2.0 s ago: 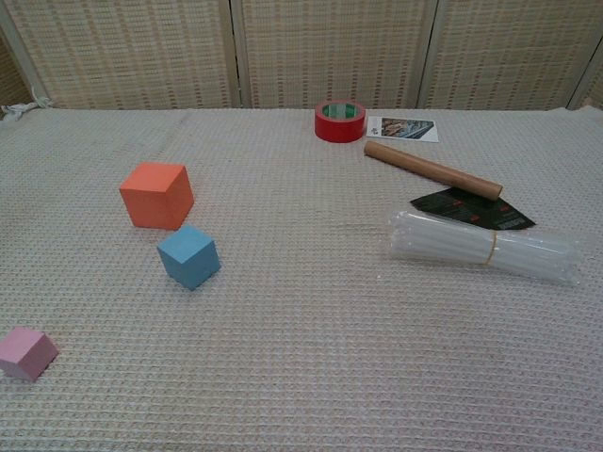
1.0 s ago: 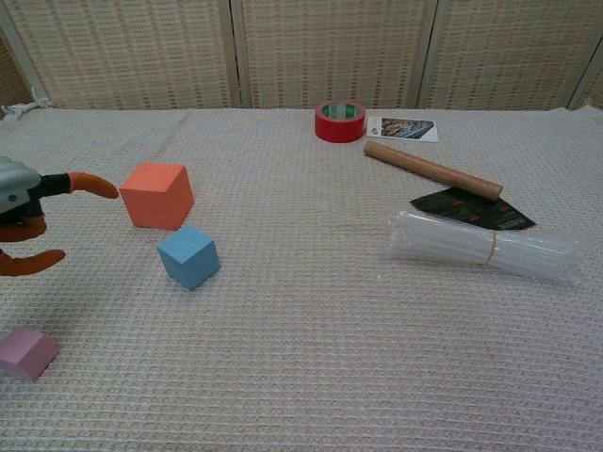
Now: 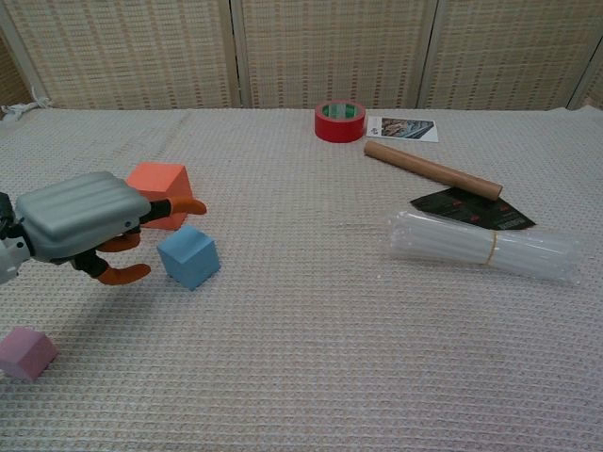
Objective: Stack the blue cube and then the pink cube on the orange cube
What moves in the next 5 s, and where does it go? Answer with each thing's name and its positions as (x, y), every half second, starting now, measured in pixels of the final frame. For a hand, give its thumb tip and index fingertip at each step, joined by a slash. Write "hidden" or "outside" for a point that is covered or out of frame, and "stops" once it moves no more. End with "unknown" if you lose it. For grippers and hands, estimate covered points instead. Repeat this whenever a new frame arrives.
blue cube: (189, 256) (188, 258) (179, 247) (124, 169) (108, 137) (127, 142) (138, 149) (143, 157) (144, 163) stops
left robot hand: (148, 268)/(204, 211) (164, 273)/(206, 234) (160, 257)/(197, 222) (108, 181)/(131, 139) (96, 145)/(114, 106) (118, 150)/(133, 115) (129, 157)/(144, 123) (135, 167)/(151, 132) (136, 172)/(153, 138) (138, 168)/(157, 133) (134, 164)/(158, 122)

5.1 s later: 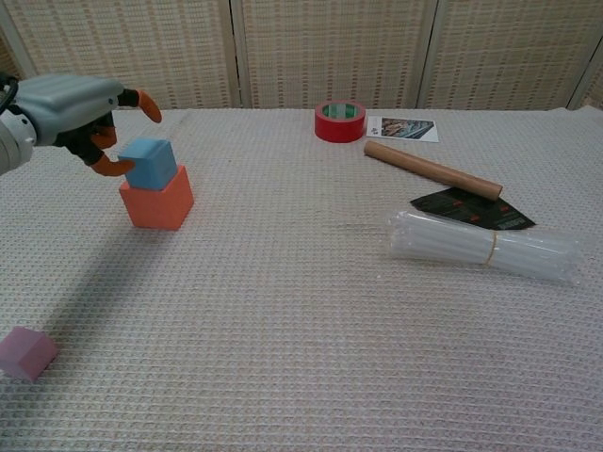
pink cube: (26, 353) (26, 353) (26, 354) (24, 336) (31, 263) (69, 161) (114, 119) (130, 121) (135, 132) (139, 136) (140, 137)
left robot hand: (133, 164)/(158, 121) (25, 295)/(80, 227) (3, 356)/(59, 302) (7, 349)/(38, 314) (16, 275)/(42, 242) (59, 166)/(82, 140) (106, 121)/(124, 99) (124, 123)/(140, 102) (131, 132)/(146, 113) (135, 137)/(150, 117) (135, 136)/(159, 111)

